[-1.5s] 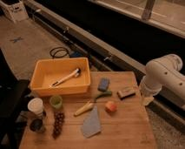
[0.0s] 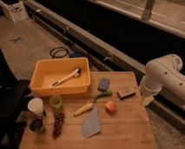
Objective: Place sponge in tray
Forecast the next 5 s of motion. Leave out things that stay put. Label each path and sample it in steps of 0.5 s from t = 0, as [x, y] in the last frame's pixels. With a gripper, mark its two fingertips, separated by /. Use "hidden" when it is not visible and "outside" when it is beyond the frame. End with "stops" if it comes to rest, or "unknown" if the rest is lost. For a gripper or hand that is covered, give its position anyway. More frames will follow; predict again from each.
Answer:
robot's right gripper: [143, 106]/[139, 89] [143, 106]/[139, 89] [142, 104]/[138, 87] [128, 93]/[126, 79] [122, 88]/[121, 75] [123, 88]/[126, 77] [114, 84]/[122, 78] [112, 82]/[122, 78] [111, 82]/[122, 78] [103, 84]/[116, 79] [100, 85]/[113, 80]

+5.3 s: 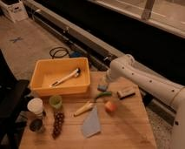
blue sponge: [104, 84] [104, 85] [104, 85] [104, 85] [104, 85] [104, 83] [108, 79] [115, 72] [110, 67] [99, 62] [88, 61]
robot's right gripper: [100, 85]/[112, 80] [98, 84]/[110, 81] [98, 86]/[110, 83] [100, 86]/[107, 85] [104, 86]/[105, 85] [104, 86]/[105, 85] [108, 83]/[109, 82] [113, 75]/[114, 75] [115, 70]/[116, 70] [98, 66]/[99, 66] [88, 65]/[89, 64]

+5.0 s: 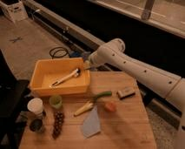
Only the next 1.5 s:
blue sponge: [88, 61] [85, 61] [76, 64] [71, 68]
robot's right gripper: [88, 65]/[89, 64] [87, 65]/[88, 64] [74, 68]/[77, 66] [65, 78]/[75, 70]

